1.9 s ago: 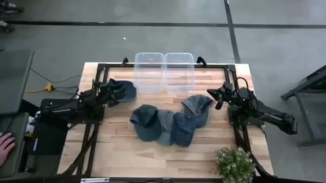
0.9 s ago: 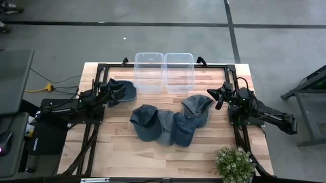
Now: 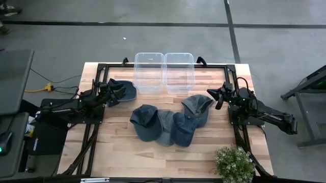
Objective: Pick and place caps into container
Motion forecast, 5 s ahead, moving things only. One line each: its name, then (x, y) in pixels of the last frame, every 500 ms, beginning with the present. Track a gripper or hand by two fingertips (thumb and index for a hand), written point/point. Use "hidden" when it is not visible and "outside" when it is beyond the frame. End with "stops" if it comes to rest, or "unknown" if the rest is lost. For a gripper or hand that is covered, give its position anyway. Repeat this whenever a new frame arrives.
robot's left gripper: (124, 85)/(126, 88) (124, 85)/(126, 88) (124, 85)/(126, 88) (126, 87)/(127, 90) (124, 86)/(126, 91) (113, 76)/(117, 81) (117, 79)/(122, 85) (111, 89)/(119, 97) (108, 92)/(118, 98) (108, 95)/(119, 99) (110, 99)/(120, 101)

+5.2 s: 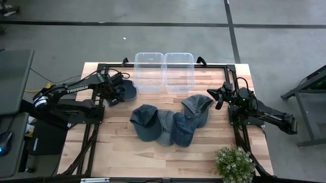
blue denim cap: (121, 92) (121, 92) (121, 92) (121, 92) (121, 91) (119, 89) (117, 86) (119, 79) (121, 72) (127, 68) (139, 68)
robot's left gripper: (111, 99)/(121, 101) (112, 97)/(120, 101) (112, 97)/(120, 102) (112, 98)/(120, 103) (114, 99)/(119, 102) (117, 102)/(117, 102) (116, 97)/(116, 97) (112, 91)/(113, 91) (113, 82)/(113, 82) (118, 76)/(118, 77) (127, 68)/(127, 69)

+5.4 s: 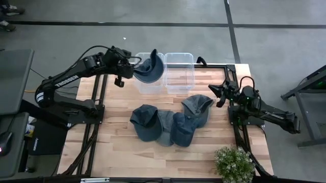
blue denim cap: (149, 68) (152, 70) (153, 67) (152, 67) (156, 69) (152, 70) (151, 69) (152, 69) (149, 75) stops
hand on the left: outside outside outside outside outside outside (118, 180)/(110, 180) (124, 173)/(115, 175) (117, 176)/(117, 166) (110, 180)/(106, 170) outside
robot's left gripper: (135, 69)/(135, 69) (136, 67)/(136, 68) (138, 61)/(138, 61) (138, 61)/(138, 61) (143, 62)/(142, 63) (139, 62)/(139, 62) (138, 61)/(138, 61) (140, 61)/(139, 61) (137, 57)/(134, 60) (134, 46)/(133, 53) (128, 50)/(131, 58)
robot's right gripper: (208, 86)/(208, 85) (196, 79)/(198, 75) (175, 72)/(177, 69) (168, 68)/(171, 66) (170, 71)/(173, 69) (177, 72)/(180, 70) (177, 74)/(181, 71) (178, 75)/(182, 72) (178, 75)/(182, 72) (178, 76)/(182, 72) (186, 73)/(188, 68)

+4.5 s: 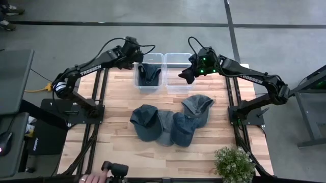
robot's left gripper: (134, 46)/(133, 53) (128, 50)/(131, 58) (131, 68)/(136, 74) (131, 81)/(136, 86) (123, 99)/(129, 101) (122, 113)/(128, 113) (128, 119)/(134, 117) (127, 118)/(136, 115) (132, 125)/(140, 122) (135, 124)/(137, 124) (138, 124)/(138, 124)
robot's right gripper: (178, 76)/(182, 72) (186, 73)/(188, 68) (206, 77)/(209, 70) (214, 88)/(216, 82) (218, 87)/(220, 82) (218, 89)/(220, 83) stops

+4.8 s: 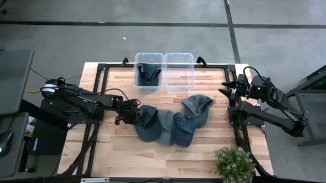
dark teal cap: (147, 123) (147, 120) (146, 118) (146, 114) (147, 102) (146, 85) (149, 74) (147, 67) (146, 66) (148, 67) (150, 65)
robot's left gripper: (136, 124)/(137, 124) (139, 122)/(139, 122) (134, 116)/(134, 116) (136, 112)/(136, 112) (138, 99)/(138, 99) (134, 81)/(134, 81) (140, 72)/(140, 72) (137, 63)/(137, 63) (135, 63)/(135, 63) (139, 62)/(139, 62) (140, 62)/(140, 62)
robot's right gripper: (218, 90)/(221, 84) (218, 90)/(221, 84) (218, 90)/(220, 85) (218, 91)/(220, 85) (218, 87)/(220, 83) (217, 76)/(220, 72) (208, 66)/(212, 63) (204, 62)/(207, 58) (204, 61)/(208, 57) (202, 61)/(204, 58) (200, 58)/(203, 55)

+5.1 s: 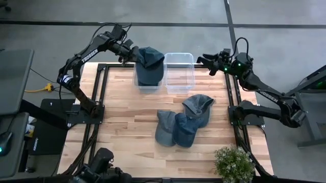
robot's left gripper: (140, 62)/(140, 62) (140, 65)/(141, 65) (137, 63)/(140, 62) (131, 52)/(137, 53) (134, 52)/(140, 55) (141, 63)/(146, 67) (137, 64)/(142, 69) (134, 63)/(138, 68) (132, 63)/(137, 69) stops
robot's right gripper: (200, 58)/(202, 55) (199, 57)/(201, 53) (199, 58)/(201, 55) (199, 58)/(201, 55) (202, 61)/(206, 57) (207, 73)/(212, 68) (212, 81)/(218, 80) (209, 90)/(216, 93) (209, 93)/(215, 97) (206, 98)/(212, 101) (207, 103)/(213, 106)

